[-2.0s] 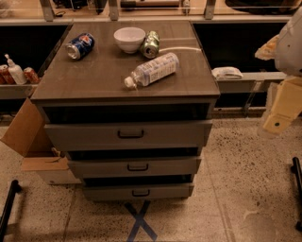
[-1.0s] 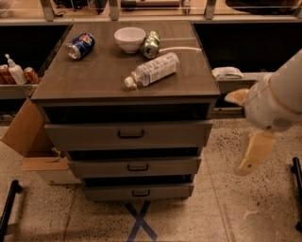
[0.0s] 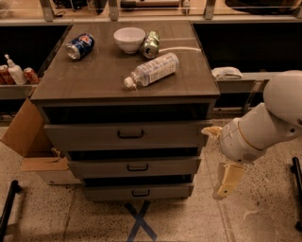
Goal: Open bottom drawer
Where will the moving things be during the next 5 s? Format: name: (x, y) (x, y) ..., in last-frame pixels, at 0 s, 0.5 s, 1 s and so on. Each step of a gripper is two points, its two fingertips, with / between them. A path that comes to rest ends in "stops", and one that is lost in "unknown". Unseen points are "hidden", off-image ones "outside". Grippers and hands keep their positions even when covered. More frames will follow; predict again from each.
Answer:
robot gripper: (201, 131)/(216, 198) (187, 151)/(203, 212) (175, 172)/(189, 228) (172, 173)/(187, 229) (165, 178)/(182, 230) (158, 185)/(177, 233) (155, 190)/(174, 236) (158, 193)/(175, 237) (162, 195)/(178, 238) (162, 191)/(177, 232) (161, 187)/(176, 226)

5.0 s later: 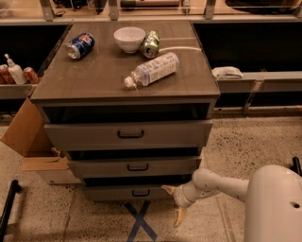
gray drawer with black handle: (138, 190) (138, 190) (138, 190) (138, 190) (138, 190) (138, 194) (138, 201) (138, 204) (138, 207) stops
robot gripper: (161, 187)/(176, 226) (162, 185)/(176, 223) (161, 183)/(176, 219) (160, 181)/(174, 215) (161, 182)/(171, 214) (162, 190)/(167, 208) (166, 206)/(167, 209) (165, 208)/(166, 212) (164, 211)/(165, 215) (163, 207)/(168, 221) (160, 192)/(176, 234)

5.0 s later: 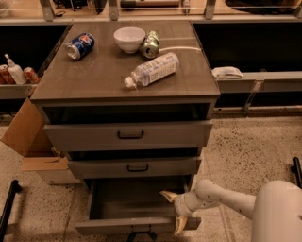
gray drawer with black handle: (138, 207) (138, 207) (138, 207) (138, 207) (138, 207) (139, 209) (139, 210) (138, 214) (138, 217) stops
robot gripper: (160, 192)/(176, 234) (159, 197)/(176, 238) (160, 204)/(176, 240) (161, 211)/(174, 240) (163, 216)/(168, 235) (165, 218)/(169, 232) (166, 220)/(169, 234) (166, 227)/(169, 238) (166, 233)/(170, 240) (166, 230)/(173, 240) (166, 227)/(180, 240)

